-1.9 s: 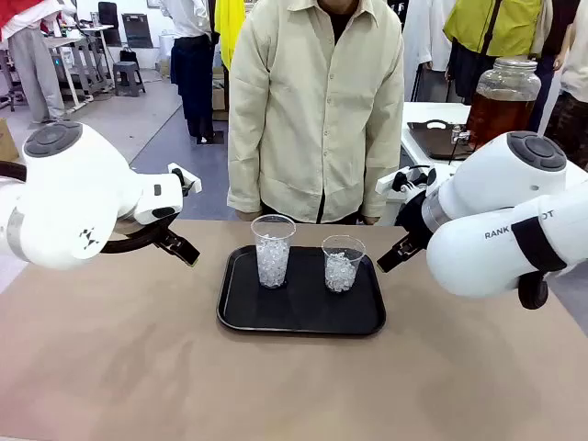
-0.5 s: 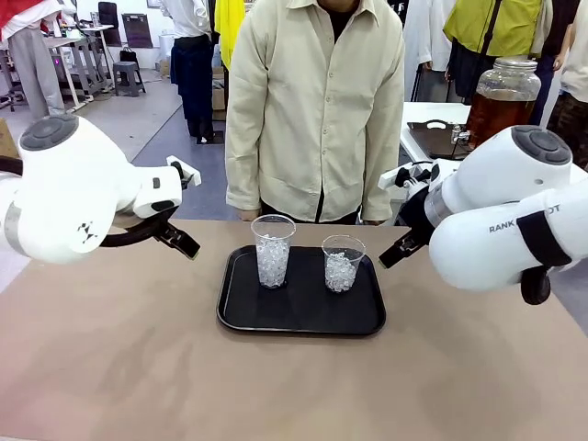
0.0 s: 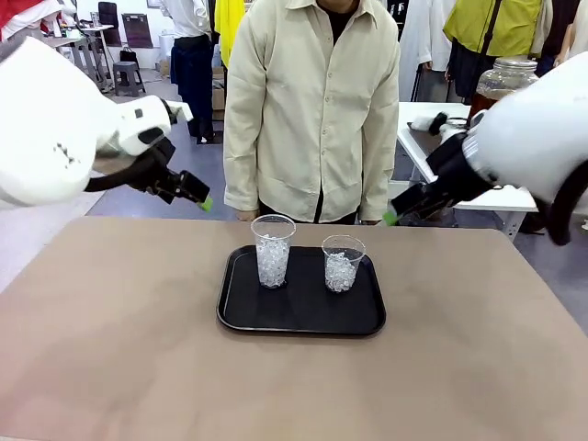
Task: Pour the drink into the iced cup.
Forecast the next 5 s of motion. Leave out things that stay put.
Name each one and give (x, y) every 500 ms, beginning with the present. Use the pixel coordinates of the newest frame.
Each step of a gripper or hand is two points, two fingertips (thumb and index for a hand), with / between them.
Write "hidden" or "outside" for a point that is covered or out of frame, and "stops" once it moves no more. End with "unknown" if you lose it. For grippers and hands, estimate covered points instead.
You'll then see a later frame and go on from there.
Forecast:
hand on the right: (361, 228)/(366, 235) (359, 230)/(364, 237) (364, 227)/(369, 234) (367, 224)/(372, 231) (369, 227)/(374, 233) (369, 227)/(374, 234) (368, 224)/(373, 230) (373, 210)/(379, 215) (374, 185)/(377, 190) (363, 200)/(355, 218) (358, 211)/(349, 235)
robot's left gripper: (207, 206)/(174, 198) (200, 187)/(170, 200) (201, 183)/(175, 201) (199, 183)/(172, 200) (181, 137)/(169, 174) (188, 156)/(184, 197) (191, 165)/(188, 204) stops
robot's right gripper: (418, 217)/(385, 221) (425, 206)/(403, 186) (421, 221)/(402, 201) (423, 223)/(405, 199) (427, 201)/(420, 160) (421, 213)/(422, 169) stops

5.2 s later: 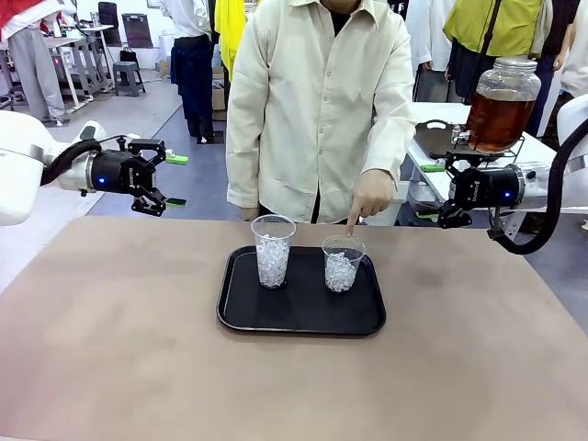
hand on the left: (257, 220)/(251, 227) (252, 222)/(246, 229) (247, 224)/(240, 231) (242, 226)/(235, 233) outside outside outside outside outside outside outside
hand on the right: (356, 212)/(348, 236) (354, 212)/(347, 237) (352, 211)/(346, 238) (349, 210)/(345, 239) (347, 210)/(344, 239) (346, 211)/(344, 240) (343, 213)/(341, 241) (343, 213)/(341, 242) (343, 214)/(340, 242) (344, 215)/(341, 243) (379, 172)/(382, 175)
robot's right gripper: (418, 214)/(421, 170) (418, 215)/(423, 176) (417, 221)/(424, 198) (417, 222)/(424, 199) (411, 216)/(421, 206) (404, 221)/(414, 235) (403, 226)/(412, 242) (400, 228)/(408, 247) (377, 241)/(386, 265) (366, 247)/(373, 269) (357, 253)/(364, 276)

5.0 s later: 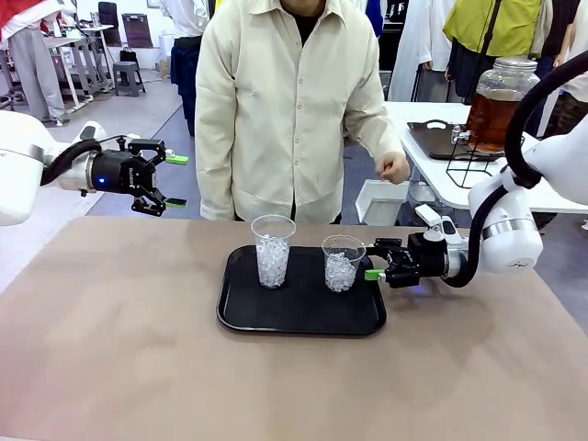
short clear plastic cup with ice: (343, 264) (343, 264) (343, 264) (343, 264) (343, 262) (344, 256) (344, 250) (347, 224) (350, 185) stops
hand on the right: (379, 172)/(382, 175) (334, 220)/(337, 229) (341, 225)/(345, 232) (344, 227)/(349, 234) (342, 226)/(346, 233) (342, 226)/(346, 233) (342, 226)/(346, 233) (342, 226)/(346, 233) (342, 226)/(346, 233) (339, 215)/(341, 220) (326, 173)/(322, 168)
robot's right gripper: (357, 253)/(364, 276) (352, 251)/(357, 273) (344, 253)/(350, 274) (335, 254)/(341, 276) (331, 257)/(337, 279) (327, 259)/(332, 277) (329, 250)/(334, 268) (332, 219)/(338, 237) (333, 176)/(339, 194) stops

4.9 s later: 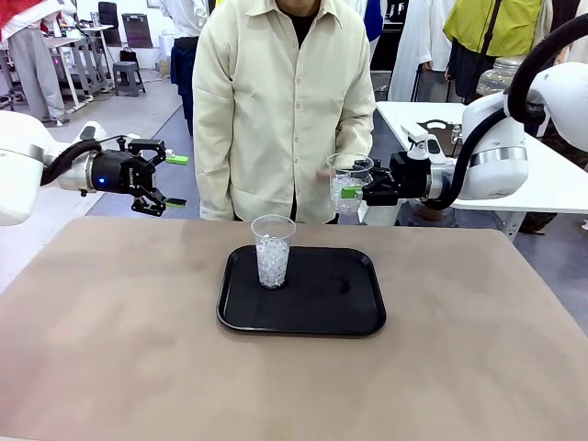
short clear plastic cup with ice: (348, 183) (348, 183) (348, 183) (348, 183) (348, 183) (348, 182) (346, 178) (348, 178) (349, 174) (355, 168) (369, 164)
hand on the left: outside outside (245, 223)/(239, 231) (255, 216)/(249, 223) (255, 216)/(250, 224) (253, 218)/(247, 226) (252, 218)/(246, 225) (253, 218)/(247, 225) (254, 218)/(248, 225) (253, 220)/(247, 227) (246, 224)/(240, 232)
hand on the right: (328, 179)/(316, 175) (318, 147)/(345, 141) (325, 165)/(361, 162) (325, 170)/(363, 164) (326, 169)/(361, 163) (326, 168)/(359, 161) (325, 165)/(356, 157) (331, 162)/(357, 155) (334, 157)/(364, 149) (339, 150)/(371, 143) (354, 145)/(385, 152)
robot's right gripper: (333, 173)/(339, 191) (333, 173)/(339, 191) (333, 173)/(339, 191) (333, 173)/(339, 191) (333, 173)/(339, 190) (335, 173)/(341, 191) (352, 174)/(360, 194) (384, 205)/(393, 225) (403, 226)/(411, 248) stops

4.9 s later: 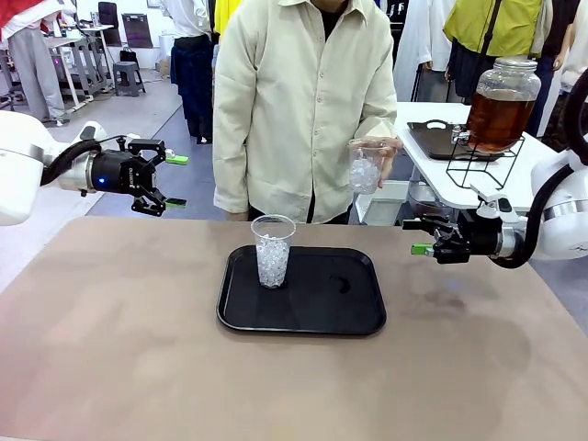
short clear plastic cup with ice: (367, 165) (379, 160) (413, 161) (438, 162) (445, 162) stops
hand on the left: (246, 224)/(240, 232) outside outside (408, 162)/(404, 171) (451, 119)/(451, 126) (463, 120)/(465, 123) (467, 120)/(470, 124) (470, 120)/(473, 125) (469, 120)/(472, 124) stops
hand on the right: (352, 144)/(382, 152) (364, 147)/(395, 152) (409, 152)/(430, 149) (435, 154)/(453, 146) stops

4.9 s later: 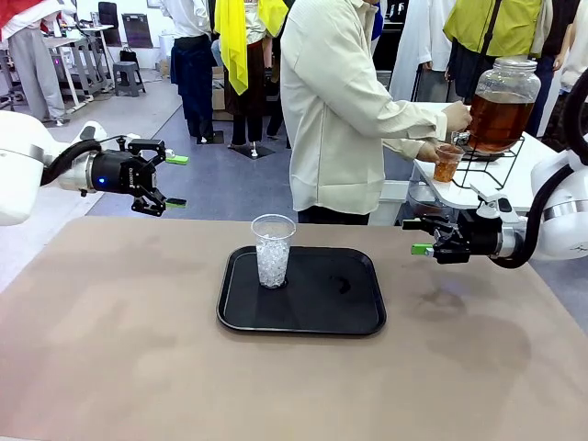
short clear plastic cup with ice: (447, 163) (447, 161) (435, 159) (426, 142) (430, 118) (442, 120) (445, 124) stops
hand on the left: (466, 120)/(469, 123) (459, 122)/(462, 124) (448, 138)/(454, 141) (416, 176)/(419, 182) (372, 223)/(366, 232) (361, 229)/(354, 237) outside outside outside (262, 223)/(255, 231) (259, 223)/(253, 230)
hand on the right: (437, 158)/(458, 147) (435, 157)/(456, 146) (426, 153)/(447, 144) (420, 135)/(439, 129) (427, 114)/(440, 107) (442, 117)/(448, 110) (440, 125)/(445, 119) (415, 141)/(420, 140) (391, 158)/(395, 161) (363, 193)/(365, 199) (351, 215)/(353, 221)

